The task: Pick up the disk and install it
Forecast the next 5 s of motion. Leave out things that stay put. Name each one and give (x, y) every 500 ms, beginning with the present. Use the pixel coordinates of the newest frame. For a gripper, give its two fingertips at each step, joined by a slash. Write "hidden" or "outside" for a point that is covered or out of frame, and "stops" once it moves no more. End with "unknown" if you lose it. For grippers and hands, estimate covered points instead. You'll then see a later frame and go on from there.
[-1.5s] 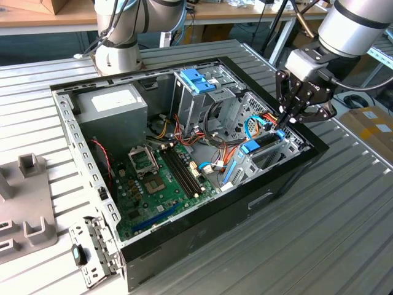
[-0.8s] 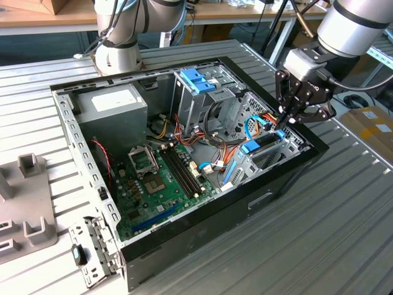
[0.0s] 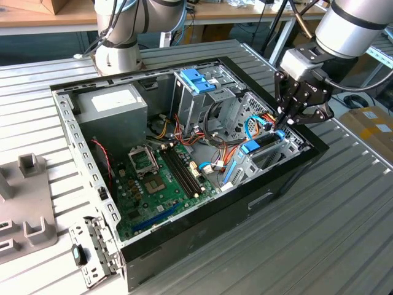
gripper: (282, 124)/(284, 126) (281, 124)/(283, 127) (280, 125)/(282, 128) (279, 127)/(281, 129) (279, 128)/(281, 130) (277, 127)/(279, 129) (277, 128)/(279, 130) (277, 129)/(279, 131) stops

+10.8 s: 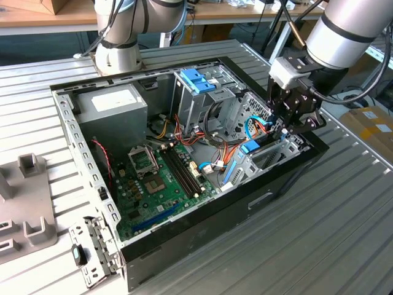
gripper: (272, 126)/(280, 135) (274, 123)/(281, 133) (275, 121)/(282, 131) (275, 120)/(283, 130) (276, 118)/(284, 128) (277, 118)/(283, 126) (281, 122)/(281, 122) (285, 120)/(285, 120) stops

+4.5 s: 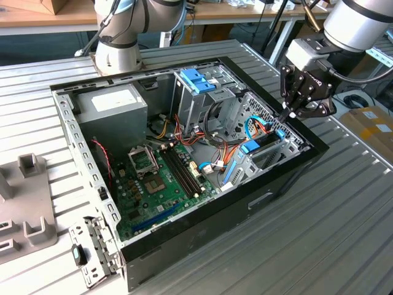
gripper: (286, 120)/(286, 120) (286, 120)/(286, 120) (282, 115)/(290, 125) (281, 114)/(291, 126) (277, 115)/(287, 127) (275, 117)/(284, 129) (272, 118)/(282, 130) (269, 120)/(279, 132) (268, 122)/(277, 134) (268, 122)/(277, 135) (270, 126)/(275, 132)

